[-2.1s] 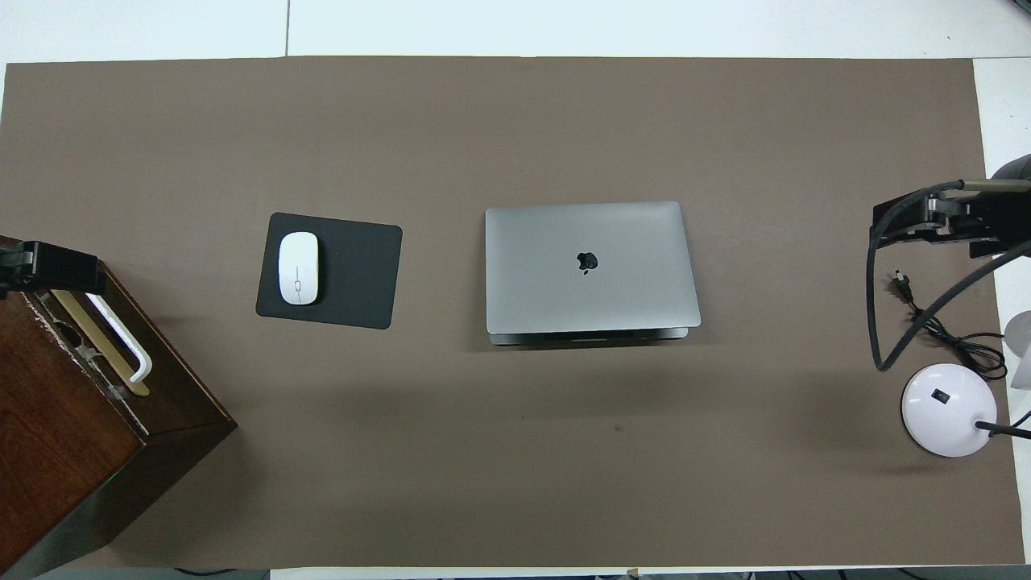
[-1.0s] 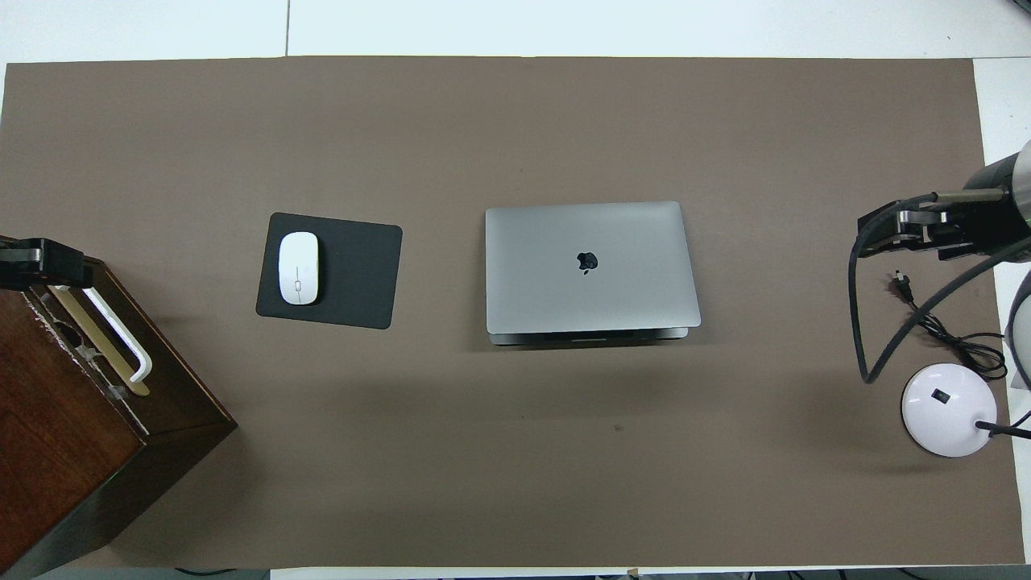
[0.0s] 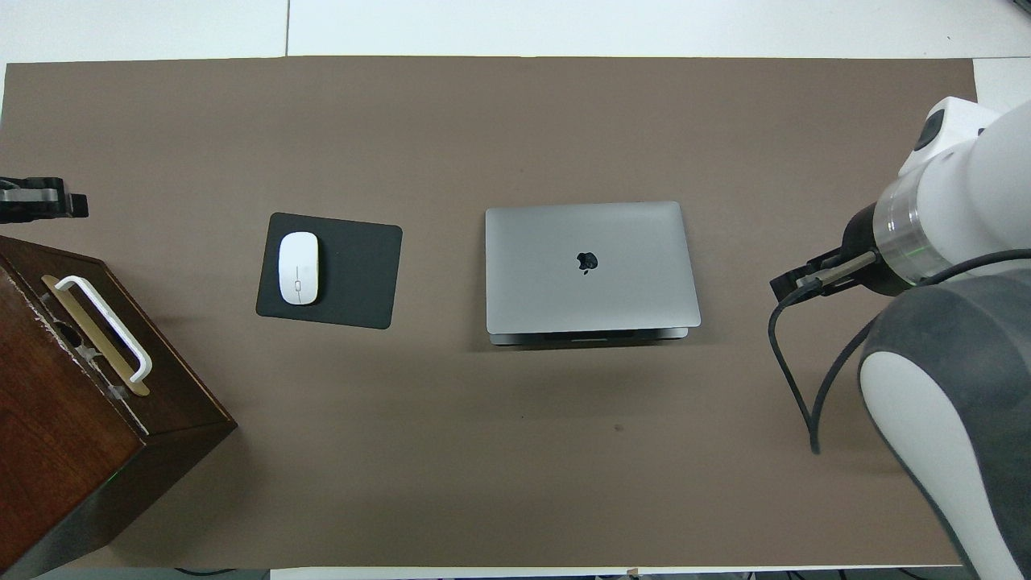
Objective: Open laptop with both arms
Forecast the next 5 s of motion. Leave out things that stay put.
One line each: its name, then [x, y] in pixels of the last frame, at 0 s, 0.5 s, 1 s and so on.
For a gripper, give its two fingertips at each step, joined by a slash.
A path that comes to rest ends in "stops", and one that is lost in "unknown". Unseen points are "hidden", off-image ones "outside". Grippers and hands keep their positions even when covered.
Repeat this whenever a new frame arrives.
robot's left gripper: [76, 204]/[75, 204] [180, 210]/[179, 210] [278, 286]/[277, 286] [345, 331]/[345, 331] [408, 359]/[408, 359] [437, 381]/[436, 381] [460, 380]/[460, 380] [481, 390]/[481, 389] [500, 401]/[500, 401] [504, 401]/[504, 401] [513, 395]/[512, 395]
robot's right gripper: [843, 268]/[785, 290] [839, 271]/[789, 293] [796, 277]/[753, 307] [751, 277]/[715, 322] [713, 282]/[686, 329] [694, 290]/[671, 335] [674, 302]/[653, 345] [661, 302]/[641, 344] [651, 294]/[632, 335] stops

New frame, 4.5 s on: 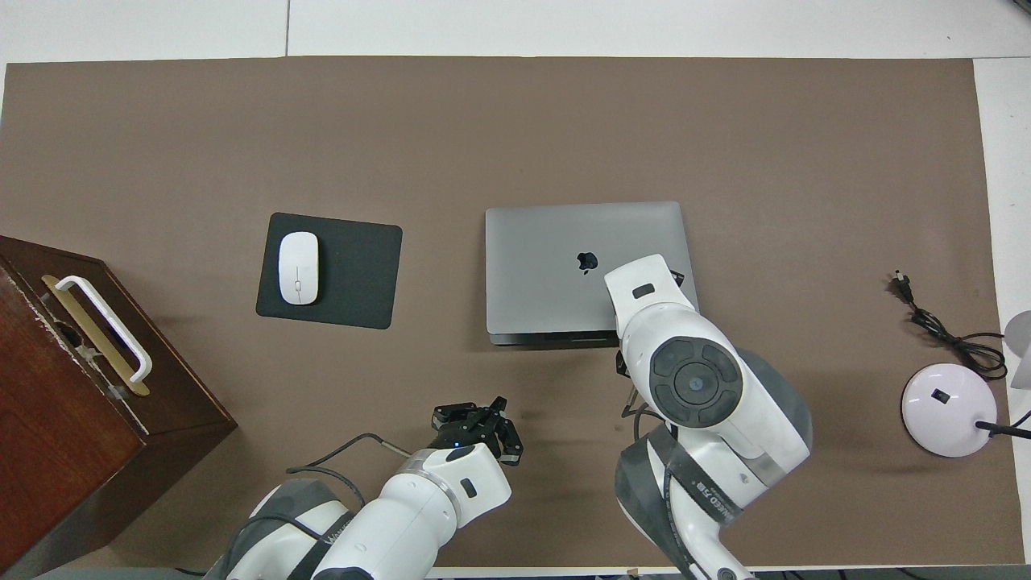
robot's left gripper: [504, 401]/[504, 400] [512, 396]/[511, 396] [515, 383]/[514, 383] [518, 369]/[517, 369] [516, 348]/[516, 348] [512, 333]/[511, 333] [506, 325]/[505, 325] [506, 320]/[505, 319] stops

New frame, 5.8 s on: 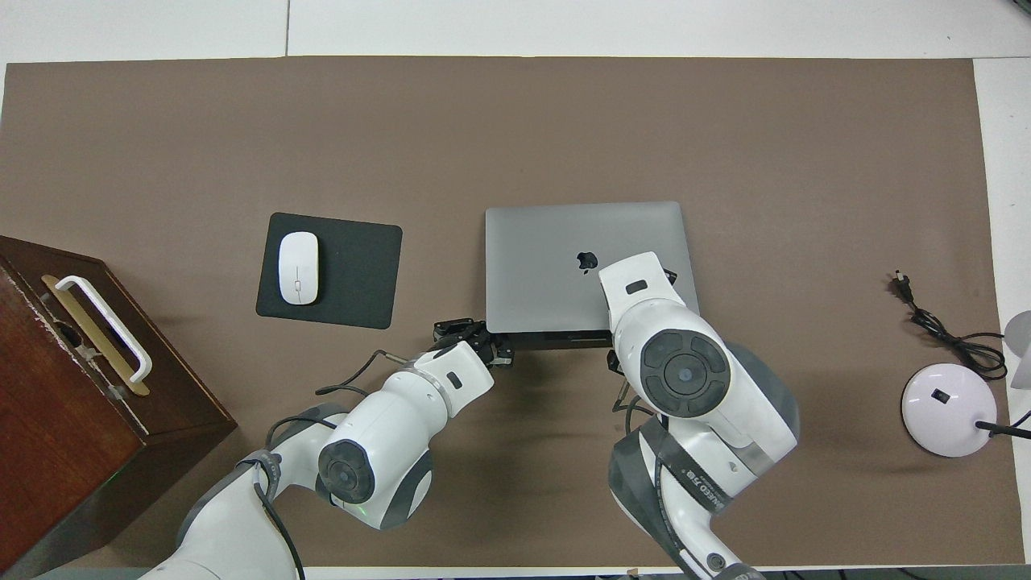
robot's right gripper: [644, 286]/[623, 331] [644, 286]/[622, 331] [643, 289]/[621, 334] [642, 290]/[620, 335] [640, 283]/[618, 327] [640, 283]/[618, 327] [639, 278]/[618, 322] [640, 268]/[618, 313] [641, 257]/[619, 302] [639, 244]/[616, 290] [641, 231]/[617, 277]

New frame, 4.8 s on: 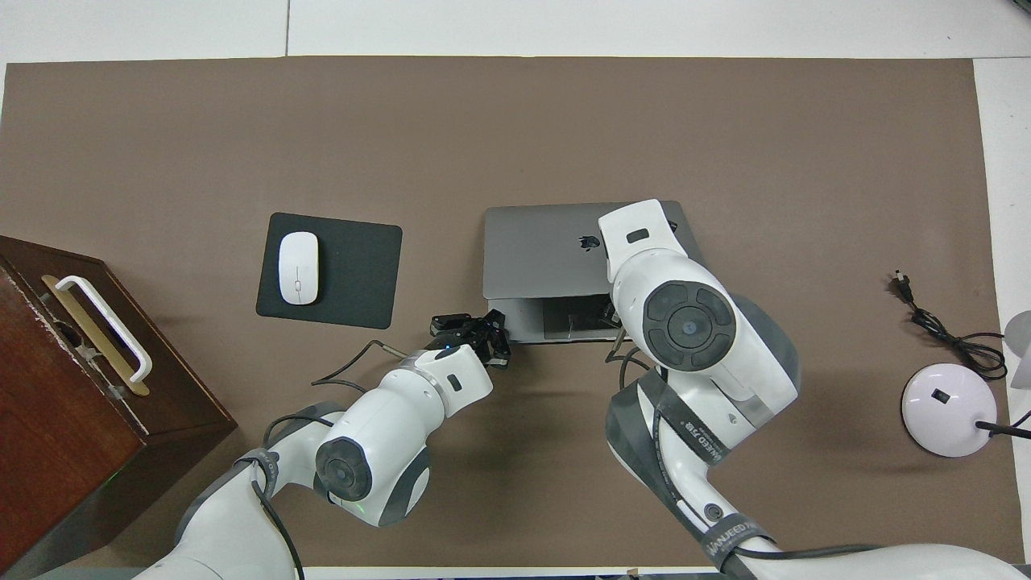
robot's right gripper: [641, 236]/[617, 282] [642, 225]/[617, 271] [647, 210]/[620, 256] [654, 193]/[626, 241] [660, 181]/[631, 228] [667, 167]/[637, 215] [675, 148]/[643, 197] [676, 138]/[644, 186] [676, 133]/[644, 182] [675, 141]/[644, 189] [683, 149]/[651, 198]

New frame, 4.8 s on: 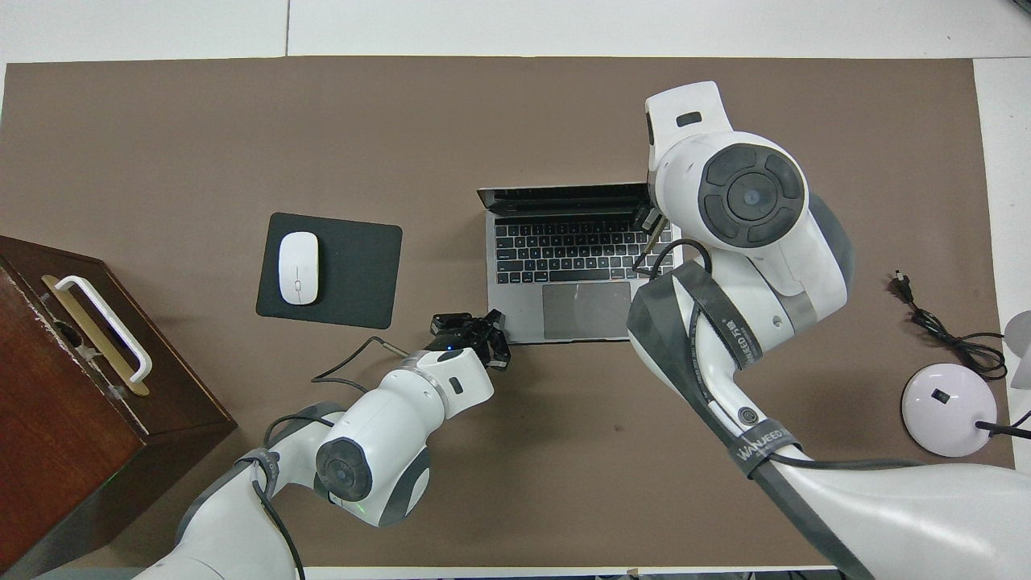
robot's left gripper: [497, 312]/[497, 312] [497, 312]/[497, 312] [496, 302]/[495, 302] [488, 292]/[487, 292] [479, 286]/[479, 286] [473, 291]/[473, 291] [439, 273]/[438, 273] [350, 261]/[349, 261] [248, 263]/[247, 263] [150, 269]/[150, 268] [68, 275]/[67, 275]
robot's right gripper: [679, 146]/[647, 195] [689, 159]/[654, 209] [702, 192]/[658, 247] [742, 230]/[682, 285] [820, 280]/[746, 327] [891, 313]/[805, 341] [920, 274]/[836, 289] [912, 279]/[829, 295] [911, 267]/[827, 281] [916, 261]/[828, 267] [922, 262]/[833, 264]

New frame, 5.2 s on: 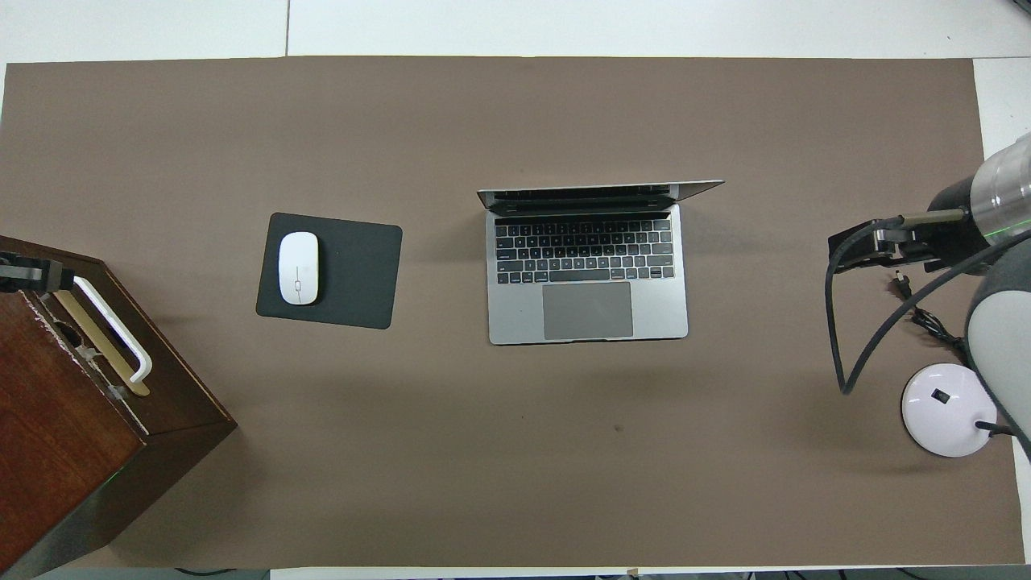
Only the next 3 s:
robot's left gripper: [63, 278]/[46, 277] [99, 277]/[8, 275] [76, 276]/outside [105, 274]/[19, 274] [113, 257]/[26, 256] stops

